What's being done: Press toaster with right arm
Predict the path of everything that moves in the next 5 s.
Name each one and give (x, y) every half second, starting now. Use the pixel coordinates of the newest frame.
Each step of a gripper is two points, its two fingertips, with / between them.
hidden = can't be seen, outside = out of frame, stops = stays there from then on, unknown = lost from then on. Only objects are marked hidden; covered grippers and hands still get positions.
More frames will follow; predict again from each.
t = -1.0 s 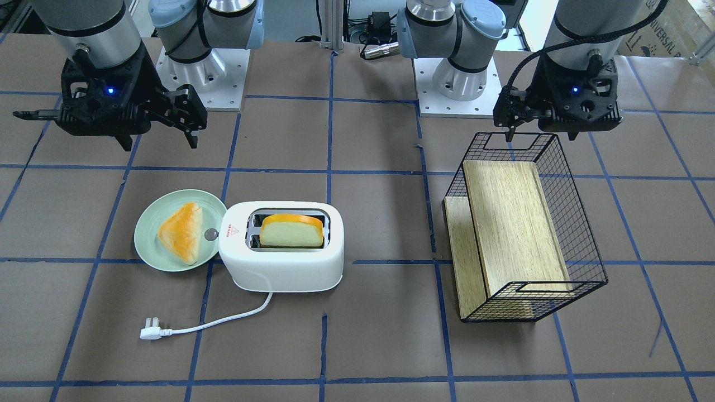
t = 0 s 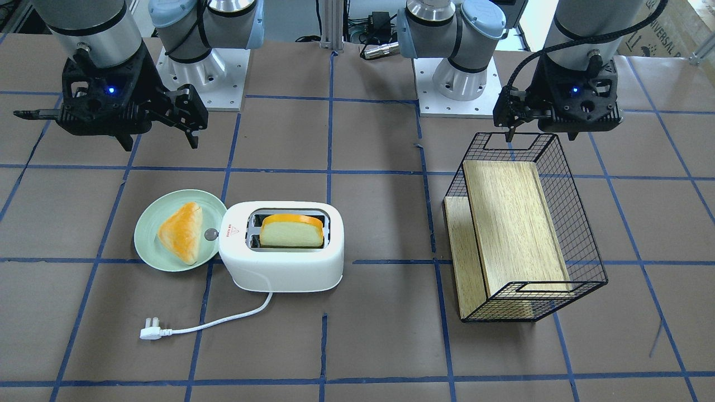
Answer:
left gripper: (126, 150)/(130, 150) (127, 151)/(130, 151) (128, 152)/(131, 152) (128, 153)/(132, 153) (140, 155)/(145, 155) (164, 182)/(168, 182) (189, 214)/(194, 214) (200, 230)/(204, 230) (202, 238)/(207, 238) (204, 244)/(209, 244) (204, 243)/(208, 243)

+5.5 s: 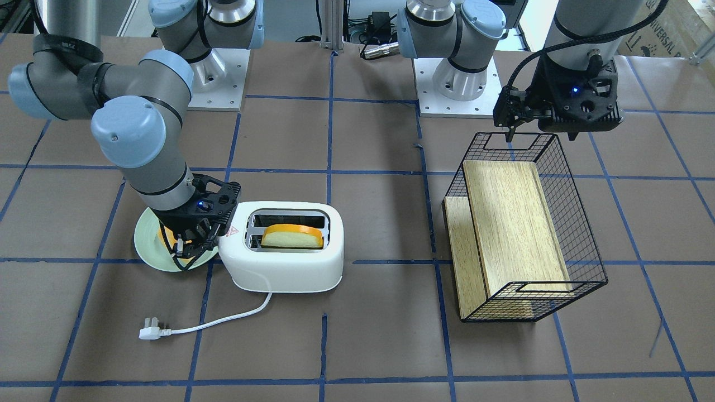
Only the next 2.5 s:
left gripper: (203, 242)/(208, 242) (170, 209)/(175, 209) (138, 176)/(142, 176) (123, 158)/(128, 158) (127, 155)/(131, 155) (130, 152)/(134, 152)

